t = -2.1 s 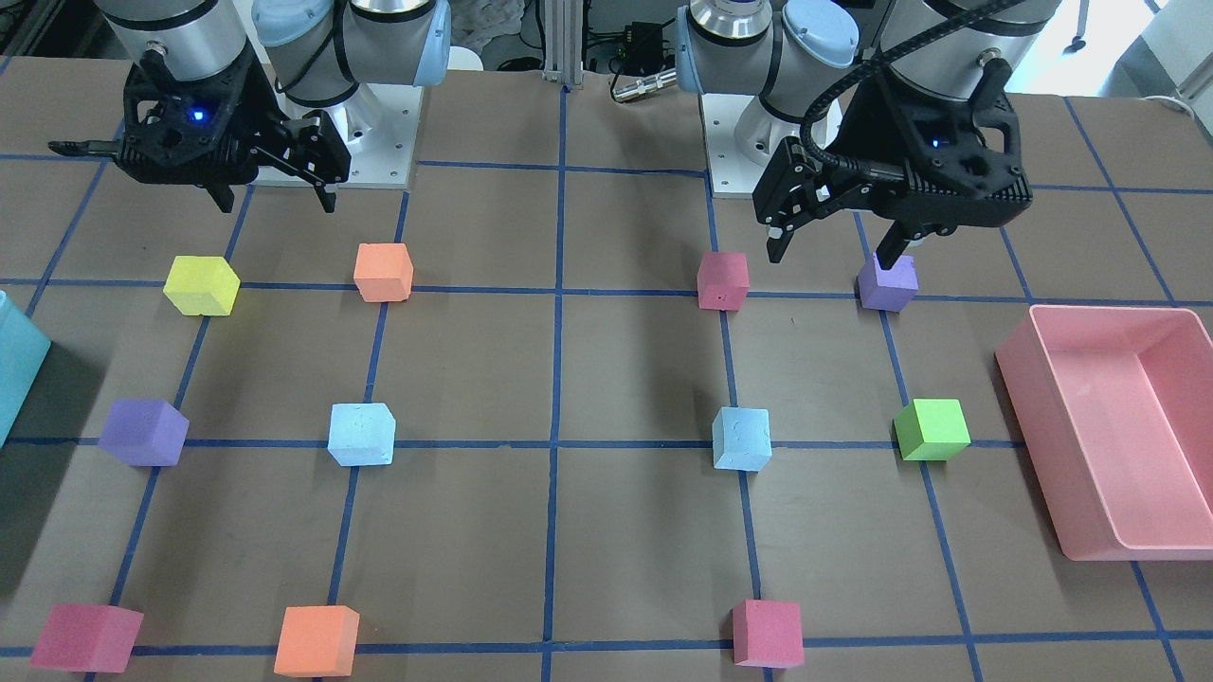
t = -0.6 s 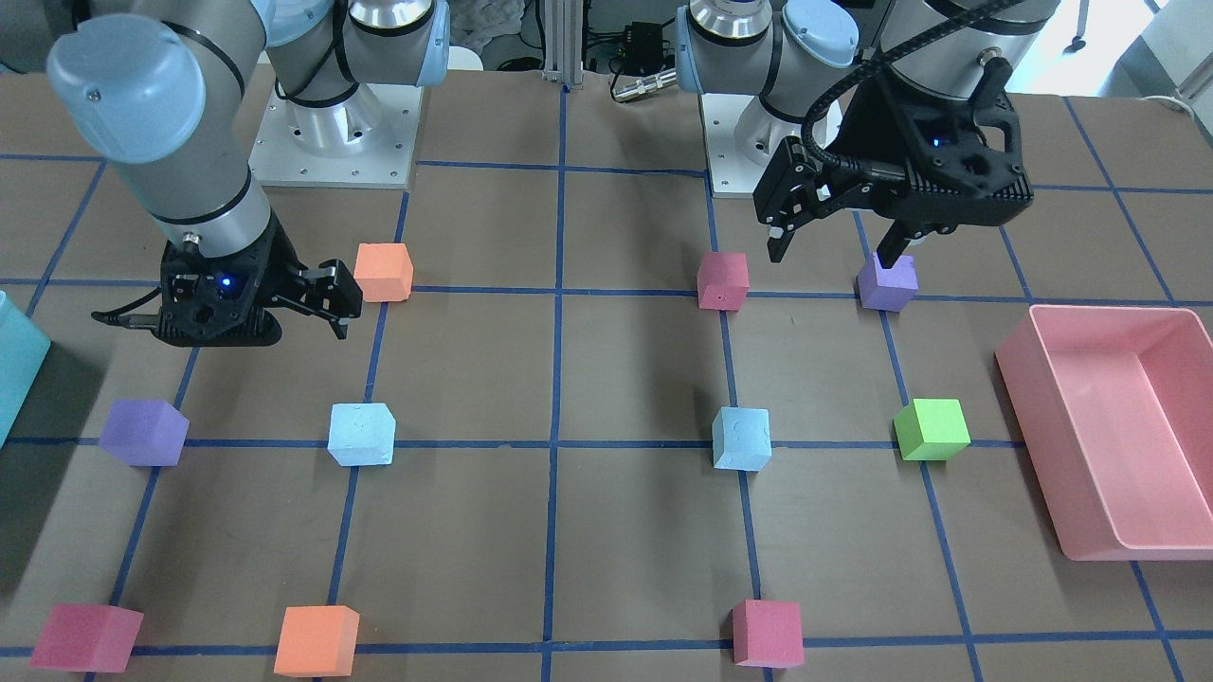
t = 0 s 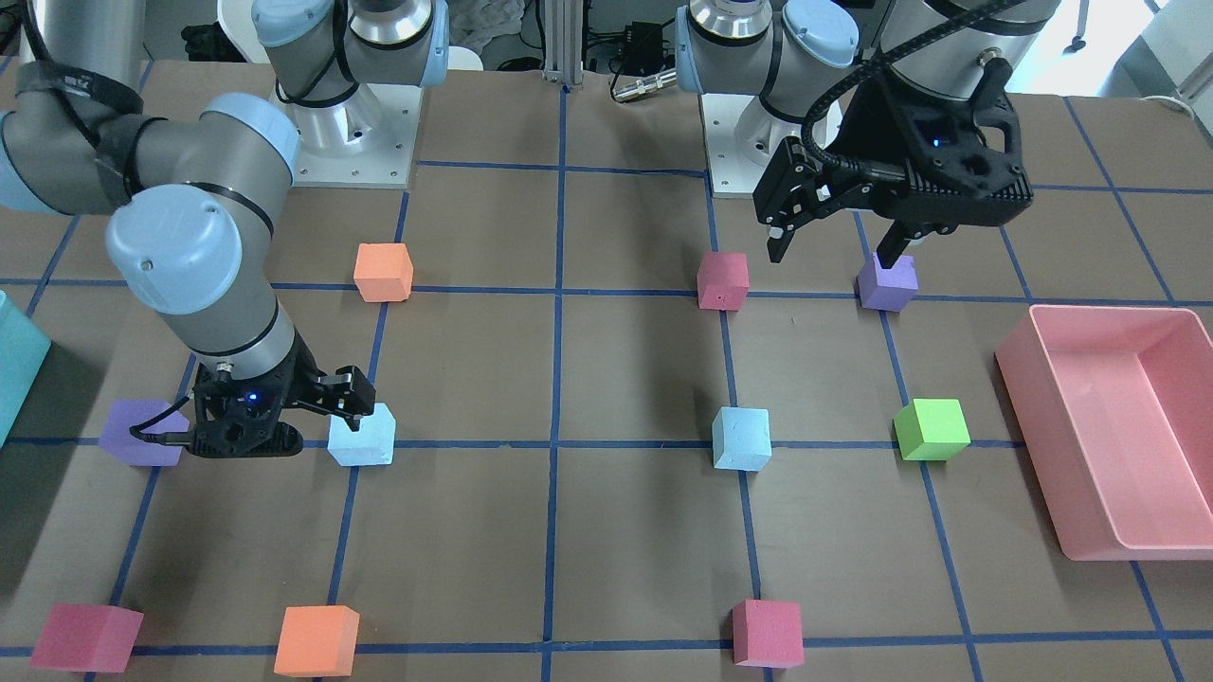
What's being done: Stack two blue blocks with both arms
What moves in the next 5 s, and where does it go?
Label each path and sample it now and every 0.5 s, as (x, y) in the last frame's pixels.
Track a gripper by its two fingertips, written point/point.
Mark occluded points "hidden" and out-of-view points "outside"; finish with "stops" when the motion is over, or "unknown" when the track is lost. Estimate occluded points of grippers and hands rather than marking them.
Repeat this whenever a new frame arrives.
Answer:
light blue block: (362, 434) (362, 434) (362, 434) (361, 435) (386, 443) (465, 465) (539, 484) (544, 475) stops
robot's left gripper: (877, 262)/(777, 256) (877, 262)/(777, 256) (877, 262)/(777, 256) (877, 262)/(777, 256) (877, 262)/(777, 256) (877, 262)/(777, 256) (877, 262)/(777, 256) (875, 261)/(775, 255) (860, 275)/(765, 270) (819, 353)/(739, 352) (791, 414)/(722, 414)
robot's right gripper: (354, 423)/(272, 425) (385, 443)/(310, 448) (394, 436)/(323, 440) (387, 429)/(334, 432) (386, 437)/(341, 440) (477, 461)/(430, 460) (558, 477)/(518, 473) (565, 470)/(525, 465) (566, 470)/(523, 464) (577, 468)/(509, 460) (572, 458)/(501, 449)

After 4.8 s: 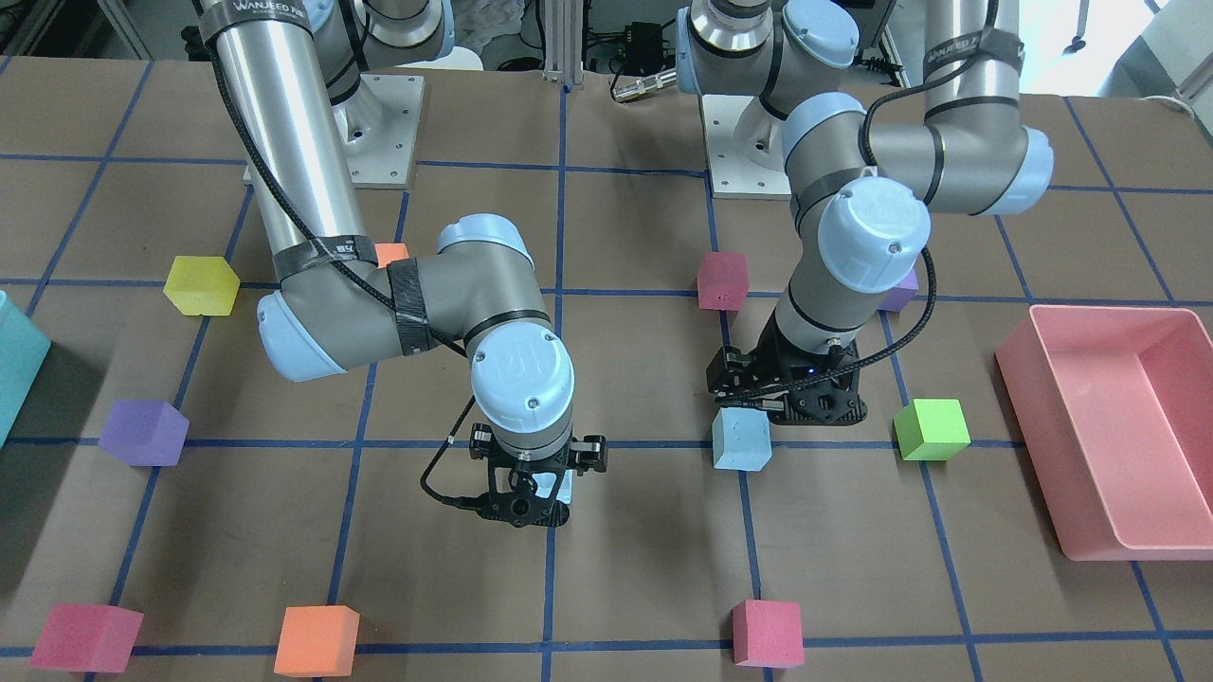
light blue block: (741, 438) (741, 438) (741, 438) (735, 455) (727, 472) (668, 467) (609, 463) (550, 459) stops
robot's left gripper: (799, 399)/(727, 398) (782, 423)/(716, 423) (776, 431)/(714, 432) (761, 441)/(723, 442) (744, 467)/(704, 467) (672, 465)/(628, 462) (593, 468)/(549, 467) (562, 463)/(520, 463) (564, 458)/(522, 457) (569, 456)/(521, 455) (582, 447)/(506, 446)
robot's right gripper: (577, 466)/(507, 458) (536, 438)/(459, 428) (385, 396)/(296, 386) (324, 285)/(232, 279) (321, 246)/(228, 241) (314, 238)/(218, 232) stops

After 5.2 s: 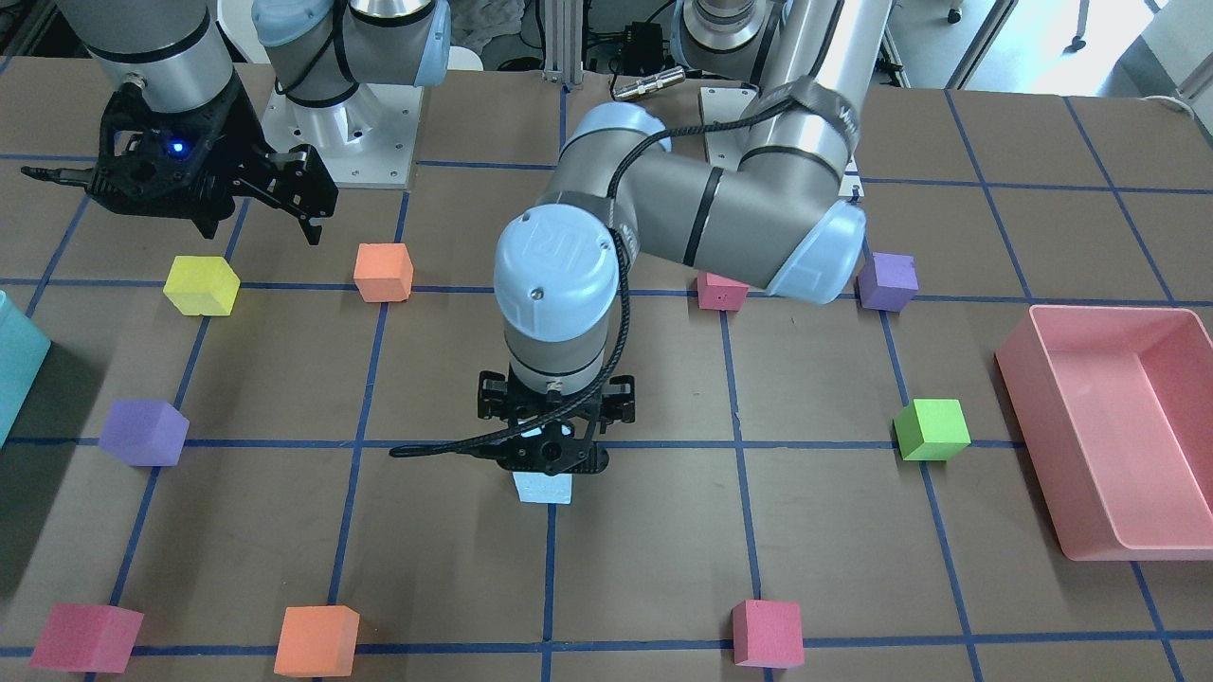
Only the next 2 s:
robot's left gripper: (600, 426)/(518, 424) (735, 325)/(640, 319) (845, 278)/(743, 279) (827, 281)/(733, 279) (861, 268)/(770, 269)

